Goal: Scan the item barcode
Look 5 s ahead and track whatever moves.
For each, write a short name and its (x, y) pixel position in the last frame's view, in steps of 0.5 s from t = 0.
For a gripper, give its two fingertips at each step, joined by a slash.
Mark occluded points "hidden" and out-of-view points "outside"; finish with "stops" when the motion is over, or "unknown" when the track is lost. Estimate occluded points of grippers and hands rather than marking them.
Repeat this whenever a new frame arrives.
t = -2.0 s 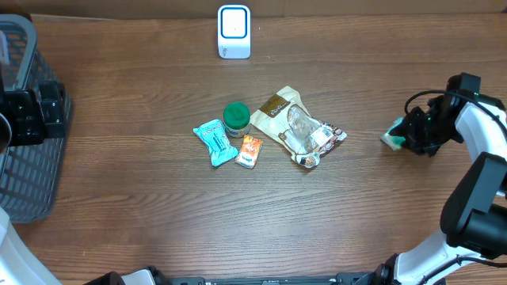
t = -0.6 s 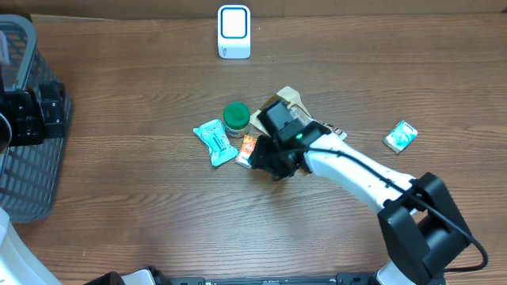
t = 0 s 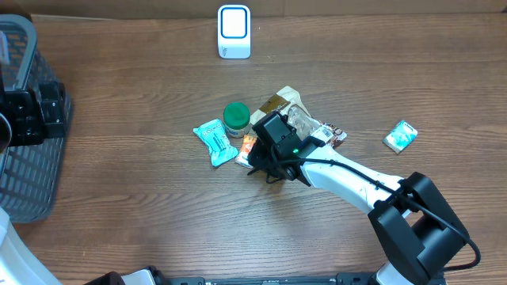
small orange tissue pack: (249, 151) (248, 151) (244, 155) (251, 127) (255, 107) (257, 101) (259, 109) (273, 114) (287, 68) hidden hidden
robot's right gripper: (253, 157)/(262, 162) (255, 162)/(256, 162) (251, 169)/(251, 169) (261, 135)/(261, 135) (267, 108)/(267, 108) (267, 109)/(267, 109) (265, 118)/(265, 118) (283, 139)/(283, 139) (289, 44)/(289, 44) outside (239, 12)/(239, 12)

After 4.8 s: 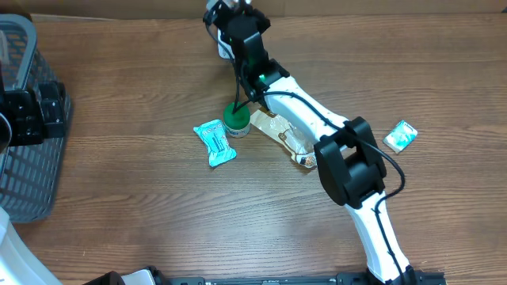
small orange tissue pack: hidden (232, 13) (234, 13) (210, 14) (289, 35) (376, 96) (386, 138) (380, 154) (378, 155) (378, 155) hidden
robot's right gripper: (242, 5)/(242, 5) (244, 21)/(244, 20) (243, 22)/(243, 22) (226, 21)/(226, 21) (299, 46)/(299, 46) (393, 107)/(393, 107) (395, 135)/(401, 142) (391, 114)/(402, 124) (342, 96)/(354, 101) (280, 146)/(290, 147) (291, 168)/(304, 170)

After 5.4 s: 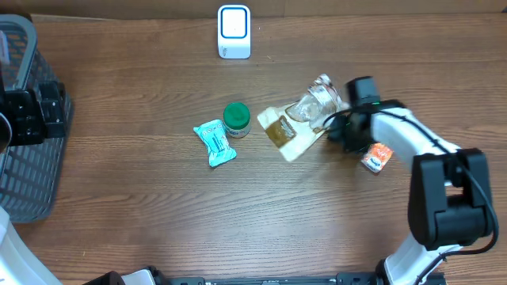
beige and brown snack pouch: (303, 118) (299, 114) (295, 110) (279, 101) (272, 101) (267, 119) (263, 138) (258, 149) (254, 150) (247, 147) (240, 147)
jar with green lid: (237, 120) (237, 120) (237, 120) (236, 120) (233, 121) (232, 123) (232, 125) (231, 127) (231, 127) (223, 124) (217, 122)
light blue wipes packet: (215, 142) (215, 142) (215, 142) (215, 142) (214, 142) (212, 143) (211, 144) (210, 144) (209, 143) (201, 138) (194, 136)
robot's right gripper: (332, 135)/(344, 141) (328, 114)/(342, 126) (318, 116)/(330, 128) (278, 116)/(285, 120) (278, 124)/(278, 124) (303, 163)/(303, 163) (279, 164)/(286, 160) (289, 140)/(308, 142) (265, 148)/(279, 153) (253, 143)/(259, 147) (251, 142)/(251, 142)

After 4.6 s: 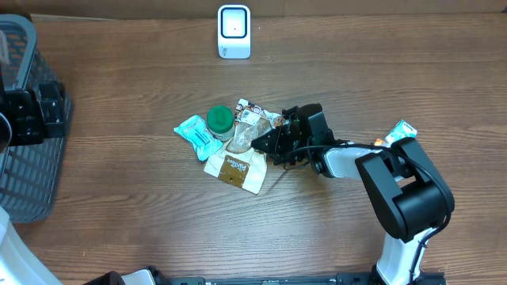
beige and brown snack pouch: (245, 146) (239, 147) (246, 144) (252, 135) (257, 120) (258, 91) (269, 63) (275, 46) hidden hidden (294, 92)
robot's right gripper: (255, 145)/(259, 147) (250, 143)/(250, 143) (265, 137)/(265, 137) (266, 124)/(266, 124) (268, 135)/(268, 135) (268, 92)/(268, 92) (270, 80)/(270, 80) (277, 20)/(277, 20) (278, 35)/(278, 35) (278, 89)/(278, 89) (321, 86)/(335, 90)

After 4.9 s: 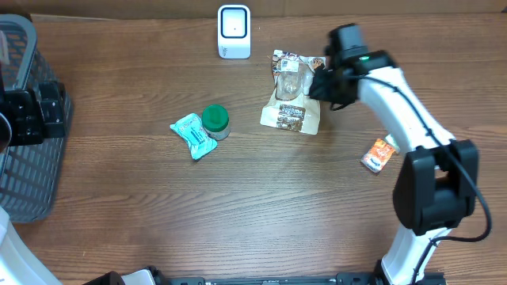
beige and brown snack pouch: (294, 92) (294, 92) (294, 92) (294, 92) (294, 92) (294, 91) (295, 90) (294, 89) (292, 89) (290, 89) (307, 97)
robot's left gripper: outside/(55, 90) outside/(55, 90) (39, 49)/(100, 49) (226, 37)/(226, 38) (282, 78)/(282, 78) (283, 103)/(283, 103) (283, 108)/(283, 108) (282, 117)/(283, 117) (282, 117)/(283, 117) (282, 118)/(282, 118) (281, 95)/(281, 95)
robot's right gripper: (313, 92)/(326, 94) (314, 93)/(326, 97) (312, 93)/(325, 97) (323, 91)/(334, 96) (324, 90)/(334, 95) (324, 89)/(334, 93) (321, 93)/(332, 98) (313, 94)/(324, 97) (300, 91)/(306, 93) (291, 96)/(291, 96) (311, 103)/(311, 103)

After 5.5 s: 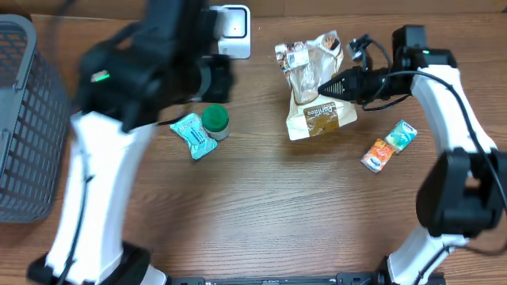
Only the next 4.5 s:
beige and brown snack pouch: (315, 85) (273, 70) (271, 63) hidden (245, 21) (249, 30) (257, 28) (252, 21) (312, 30) (388, 46)
robot's left gripper: (212, 79)/(216, 79) (75, 97)/(118, 69) (81, 98)/(122, 70) stops
robot's right gripper: (320, 90)/(320, 90) (284, 79)/(284, 79) (277, 80)/(277, 80) (278, 10)/(278, 10) (255, 14)/(255, 14) (261, 39)/(261, 39) (269, 34)/(269, 34) (262, 25)/(262, 25) outside (399, 55)/(399, 55)

